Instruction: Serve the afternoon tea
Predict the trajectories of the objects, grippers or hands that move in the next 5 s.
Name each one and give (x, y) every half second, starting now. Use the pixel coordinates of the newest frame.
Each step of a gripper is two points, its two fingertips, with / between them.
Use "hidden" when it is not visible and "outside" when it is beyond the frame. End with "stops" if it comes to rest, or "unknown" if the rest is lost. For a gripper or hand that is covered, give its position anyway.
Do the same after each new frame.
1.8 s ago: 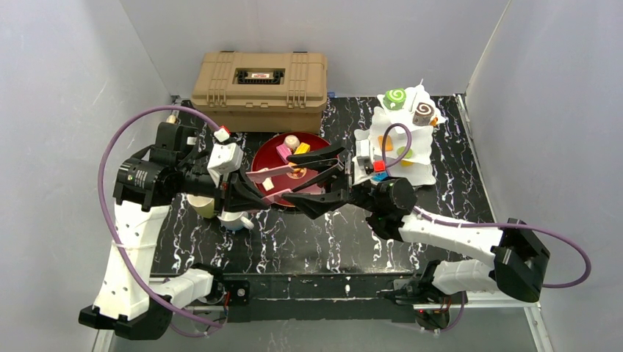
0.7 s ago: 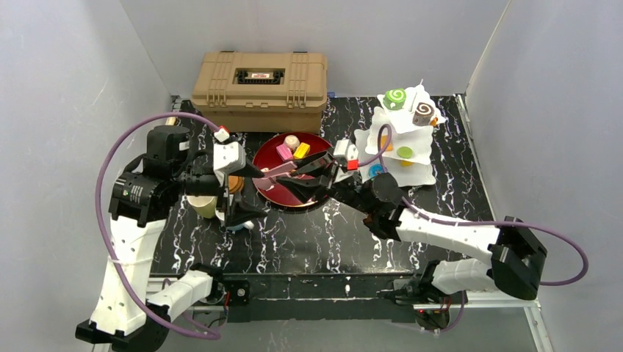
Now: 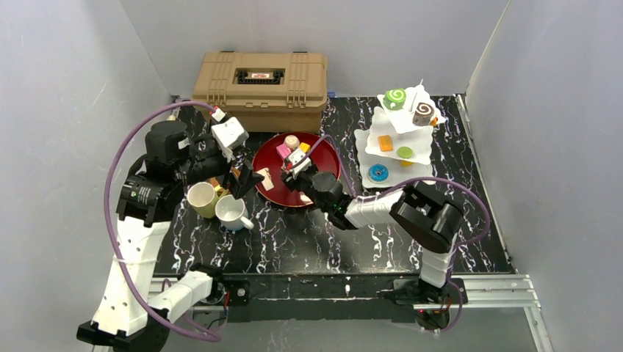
pink serving tongs: (292, 172) (291, 172) (294, 168) (293, 171) (302, 169) (310, 166) (336, 171) (359, 172) (365, 170) (364, 165) (364, 163)
robot's left gripper: (244, 147)/(265, 176) (243, 149)/(264, 179) (245, 150)/(264, 180) (246, 150)/(265, 181) (246, 150)/(265, 181) (246, 152)/(264, 183) (246, 154)/(264, 186) stops
robot's right gripper: (281, 168)/(293, 157) (283, 163)/(298, 152) (286, 161)/(303, 151) (286, 166)/(302, 155) (288, 164)/(301, 155) (295, 161)/(307, 154) (334, 156)/(348, 150) (360, 160)/(374, 156) (364, 157)/(378, 155) (363, 150)/(377, 148) (360, 150)/(377, 148)

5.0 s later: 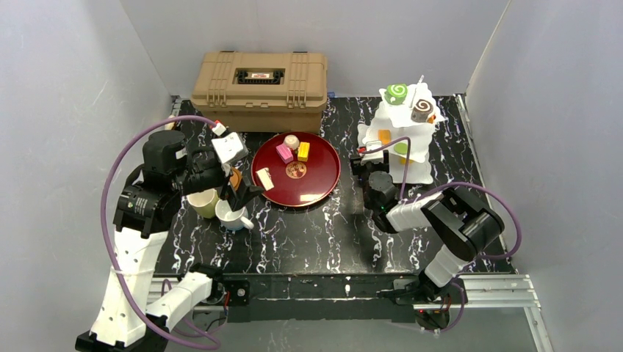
pink serving tongs: (364, 163) (366, 168) (374, 173) (381, 177) (377, 174) (374, 169) (359, 168) (328, 160) (348, 152) (331, 147) (312, 142)
robot's right gripper: (360, 150)/(377, 148) (362, 155)/(382, 153) (370, 155)/(388, 154) (377, 166)/(387, 166) (374, 162)/(384, 162) (377, 157)/(387, 156) (351, 159)/(360, 156) (315, 153)/(324, 150) (355, 137)/(365, 135) (320, 143)/(329, 140) (307, 139)/(318, 135)

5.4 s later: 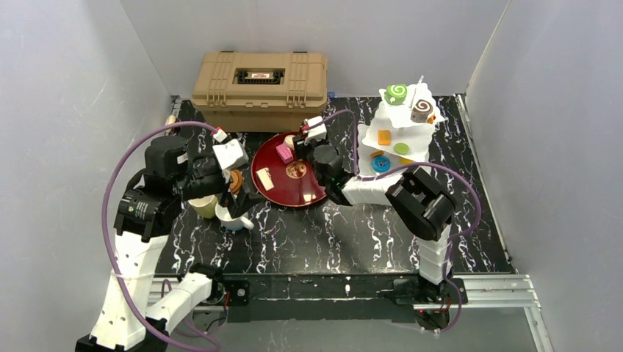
pink serving tongs: (302, 142) (297, 150) (297, 151) (300, 152) (313, 155) (343, 161) (374, 167) (398, 169) (409, 170) stops
robot's left gripper: (250, 165)/(266, 197) (249, 167)/(264, 199) (249, 167)/(264, 199) (249, 167)/(264, 200) (248, 168)/(264, 200) (264, 130)/(279, 158) (270, 122)/(285, 150) (266, 134)/(280, 165) (265, 136)/(279, 167) stops
robot's right gripper: (296, 137)/(311, 132) (295, 144)/(311, 139) (295, 145)/(313, 140) (299, 145)/(312, 142) (308, 147)/(319, 143) (333, 150)/(345, 146) (374, 163)/(387, 162) (397, 162)/(410, 164) (414, 164)/(427, 167) (411, 161)/(423, 164) (411, 159)/(424, 162)

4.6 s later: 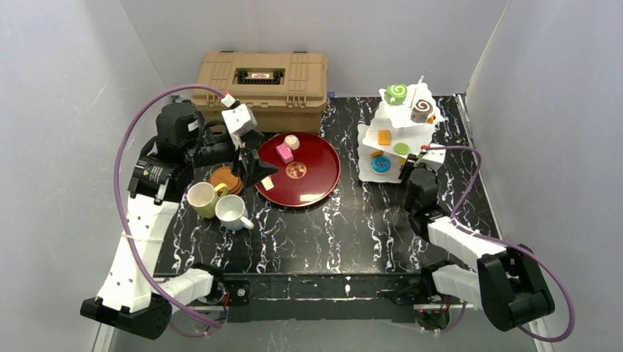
pink serving tongs: (410, 168) (409, 168) (413, 167) (382, 172) (323, 156) (291, 143) (286, 141) (286, 145) (296, 144) (330, 139) (364, 139)
pink cake piece: (284, 153) (284, 153) (284, 153) (284, 153) (284, 153) (284, 153) (284, 153) hidden (287, 151) (313, 143) hidden
robot's left gripper: (265, 137)/(279, 168) (264, 140)/(278, 171) (263, 141)/(278, 172) (263, 143)/(277, 173) (260, 145)/(276, 174) (251, 152)/(269, 182) stops
robot's right gripper: (410, 160)/(423, 163) (410, 159)/(425, 163) (409, 157)/(427, 162) (385, 166)/(400, 166) (313, 152)/(326, 147) (281, 146)/(294, 139) (278, 140)/(294, 133) (278, 146)/(291, 139) (286, 147)/(293, 143) (328, 137)/(336, 133) (367, 143)/(377, 140)

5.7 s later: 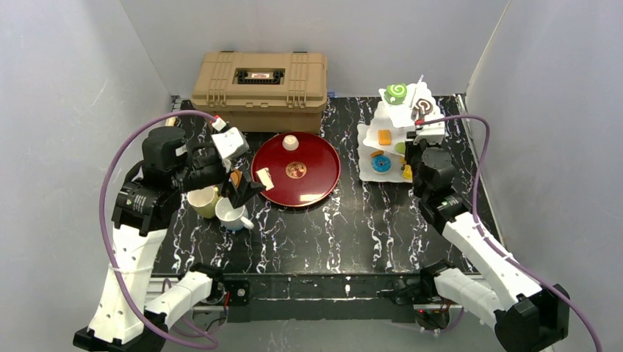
pink serving tongs: (414, 138) (419, 131) (418, 132) (419, 134) (423, 136) (399, 138) (350, 146) (301, 161) (272, 164) stops
robot's right gripper: (414, 136)/(424, 135) (418, 126)/(428, 126) (421, 120)/(430, 121) (419, 126)/(436, 128) (419, 127)/(436, 129) (410, 129)/(422, 129) (332, 146)/(341, 142) (294, 163)/(301, 157) (263, 167)/(272, 159) stops

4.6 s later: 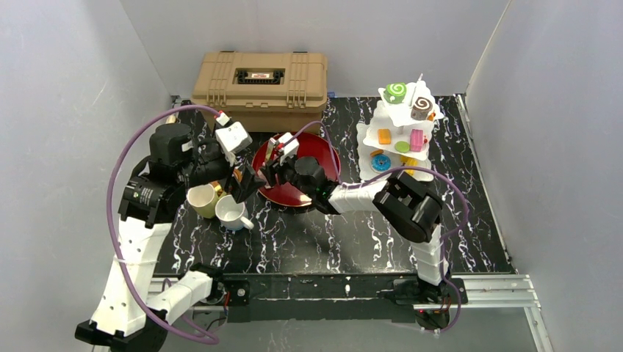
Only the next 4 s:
pink serving tongs: (268, 163) (269, 165) (267, 167) (275, 162) (288, 155) (343, 144) (368, 136) (370, 131) (374, 126)
cream cake slice: (265, 179) (265, 179) (264, 179) (271, 171) (283, 159) hidden hidden hidden hidden
robot's right gripper: (260, 167)/(274, 157) (262, 165)/(278, 156) (261, 171)/(276, 161) (263, 170)/(270, 165) (283, 153)/(291, 146) (345, 136)/(355, 130) (368, 131)/(377, 125) (369, 126)/(378, 121) (369, 121)/(378, 115)

